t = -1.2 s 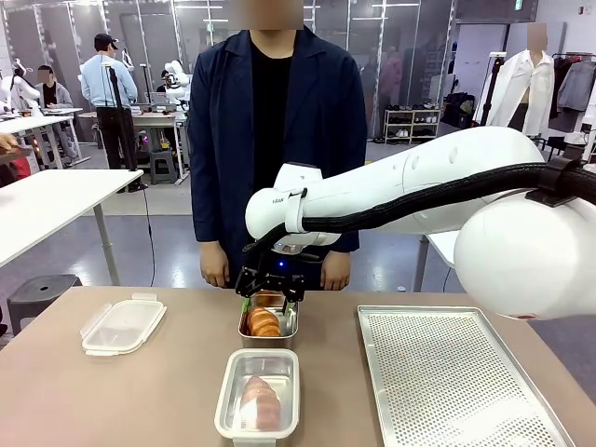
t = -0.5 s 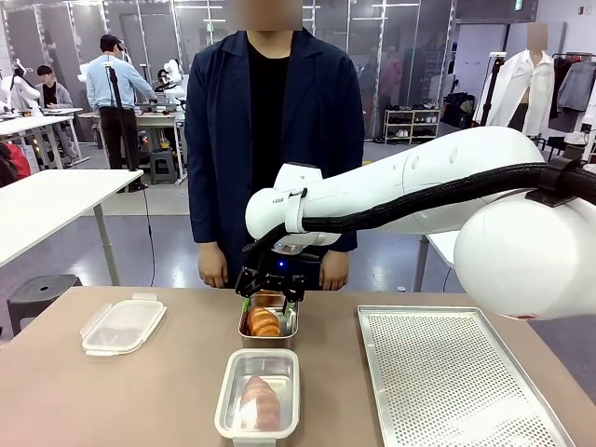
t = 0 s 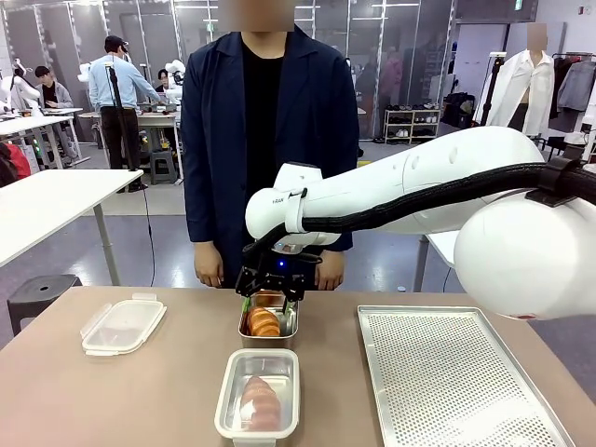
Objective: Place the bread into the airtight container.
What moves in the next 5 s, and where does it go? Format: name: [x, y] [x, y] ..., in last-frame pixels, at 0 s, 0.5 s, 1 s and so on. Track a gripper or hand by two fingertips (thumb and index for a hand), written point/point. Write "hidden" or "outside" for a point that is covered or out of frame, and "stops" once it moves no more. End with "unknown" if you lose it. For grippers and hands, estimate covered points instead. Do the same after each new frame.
translucent plastic lid: [124, 325] [124, 325] [141, 311] [191, 274] [258, 260] [271, 305] [270, 308] stops
human hand on the left: [222, 280]/[217, 287] [207, 278]/[204, 287] [193, 277]/[189, 284] [206, 253]/[200, 263] [240, 250]/[231, 264] [248, 302]/[238, 315] [258, 313]/[250, 327] [269, 324]/[263, 340] [247, 309]/[243, 323] [203, 275]/[202, 286] [199, 264]/[194, 273]
human hand on the right: [316, 284]/[320, 291] [307, 282]/[311, 290] [289, 277]/[291, 287] [273, 258]/[275, 271] [276, 263]/[286, 276] [288, 306]/[305, 316] [278, 304]/[289, 315] [268, 301]/[273, 314] [300, 282]/[306, 296] [362, 253]/[373, 267] [340, 254]/[341, 261]
robot's right gripper: [283, 313]/[247, 309] [302, 265]/[265, 263] [375, 202]/[334, 202] [479, 148]/[435, 161] [563, 99]/[505, 109] [577, 110]/[517, 118] [578, 104]/[518, 113] stops

